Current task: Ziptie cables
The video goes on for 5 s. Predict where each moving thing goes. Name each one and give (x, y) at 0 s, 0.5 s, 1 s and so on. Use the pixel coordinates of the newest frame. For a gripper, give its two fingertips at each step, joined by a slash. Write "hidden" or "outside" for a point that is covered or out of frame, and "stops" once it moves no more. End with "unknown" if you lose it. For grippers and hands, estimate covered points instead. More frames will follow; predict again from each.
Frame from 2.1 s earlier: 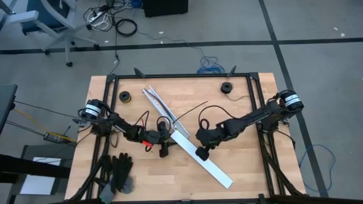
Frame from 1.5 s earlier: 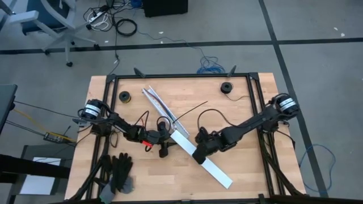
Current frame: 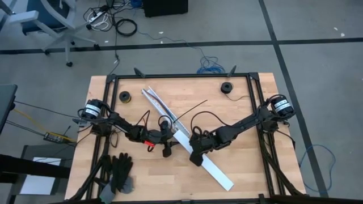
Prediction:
white flat duct cover: (203, 160) (204, 160) (203, 160) (202, 161) (202, 162) (201, 163) (200, 165) (196, 167) (196, 167) (204, 162) (215, 155)
robot's right gripper: (191, 156)/(196, 145) (190, 154)/(196, 144) (191, 152)/(195, 146) (192, 150)/(194, 146) (192, 149)/(194, 145) (191, 156)/(193, 147) (187, 155)/(193, 144) (184, 160)/(190, 150) (188, 159)/(192, 152) (193, 156)/(194, 155) (200, 147)/(200, 147)

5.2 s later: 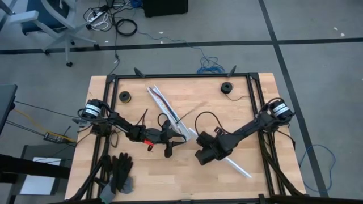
white flat duct cover: (219, 152) (221, 148) (223, 144) (223, 146) (222, 146) (220, 145) (219, 144) (220, 145) (221, 146) stops
robot's left gripper: (183, 136)/(184, 141) (183, 137)/(183, 142) (180, 134)/(181, 139) (177, 131)/(178, 136) (169, 131)/(170, 135) (169, 132)/(169, 136) (169, 132)/(169, 136) (169, 135)/(169, 138) (179, 140)/(179, 144) (186, 140)/(186, 144) (185, 140)/(186, 144)
robot's right gripper: (204, 142)/(204, 142) (206, 138)/(206, 138) (208, 132)/(208, 132) (208, 133)/(208, 133) (206, 132)/(206, 132) (204, 132)/(204, 132) (204, 132)/(204, 132) (204, 133)/(205, 133) (205, 135)/(205, 135) (206, 136)/(206, 135) (216, 131)/(216, 131)

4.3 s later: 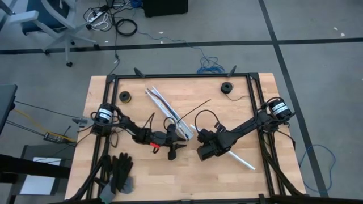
robot's left gripper: (186, 141)/(186, 145) (186, 140)/(186, 144) (185, 140)/(185, 144) (184, 141)/(185, 144) (184, 141)/(185, 144) (184, 141)/(185, 144) (183, 139)/(183, 143) (174, 130)/(174, 134) stops
robot's right gripper: (206, 136)/(206, 135) (213, 131)/(213, 131) (203, 138)/(204, 137) (205, 137)/(208, 133) (204, 137)/(207, 133) (217, 136)/(220, 133) (232, 143)/(232, 143) (231, 149)/(231, 149) (226, 155)/(230, 149) (226, 159)/(230, 154) (225, 160)/(225, 160)

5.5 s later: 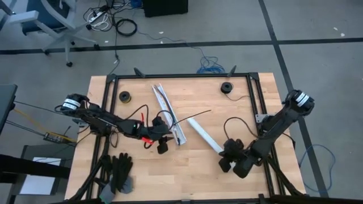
robot's right gripper: (220, 154)/(220, 154) (217, 147)/(217, 147) (217, 145)/(217, 145) (221, 150)/(222, 148) (222, 159)/(227, 150) (218, 164)/(225, 153) (220, 158)/(226, 150) (222, 156)/(226, 151) (219, 154)/(223, 150) (217, 152)/(219, 150) (212, 154)/(213, 152)

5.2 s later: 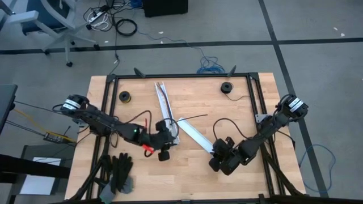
white flat duct cover: (205, 144) (205, 144) (204, 144) (204, 144) (200, 150) (200, 150) (200, 150) (196, 150) (193, 150) (195, 144) (195, 147)
black zip tie: (189, 118) (189, 118) (187, 121) (179, 130) (176, 131) (176, 131) (176, 131) (176, 131) (173, 132) stops
robot's left gripper: (176, 139)/(176, 143) (175, 147)/(176, 151) (187, 159)/(188, 163) (195, 160)/(196, 164) (200, 157)/(201, 161) (195, 165)/(196, 168) (190, 162)/(191, 164) (190, 161)/(191, 164) (189, 161)/(190, 163) (189, 160)/(191, 162) (189, 156)/(190, 158)
robot's right gripper: (210, 153)/(212, 151) (210, 155)/(212, 153) (214, 155)/(215, 155) (213, 153)/(213, 153) (210, 153)/(210, 153) (211, 158)/(211, 158) (208, 159)/(208, 159) (206, 162)/(207, 158) (204, 156)/(204, 156) (203, 151)/(203, 151) (204, 150)/(204, 150)

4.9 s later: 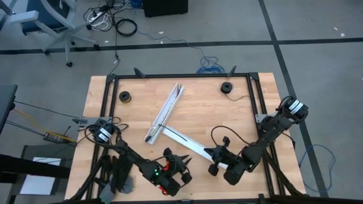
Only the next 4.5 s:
white flat duct cover: (195, 147) (195, 147) (195, 147) (197, 147) (200, 147) (200, 145) (200, 142) (199, 139) (200, 139) (202, 142)
robot's left gripper: (189, 155)/(191, 157) (189, 163)/(190, 165) (190, 160)/(191, 162) (192, 151)/(193, 153) (198, 149)/(199, 151) (200, 147)/(201, 148) (204, 153)/(205, 155) (202, 153)/(202, 154) (197, 148)/(198, 149) (196, 144)/(197, 145)
robot's right gripper: (204, 150)/(204, 149) (204, 152)/(204, 152) (209, 147)/(209, 147) (210, 148)/(210, 148) (208, 153)/(208, 153) (207, 155)/(207, 155) (202, 157)/(202, 157) (211, 143)/(211, 143) (212, 135)/(212, 135) (207, 150)/(207, 150)

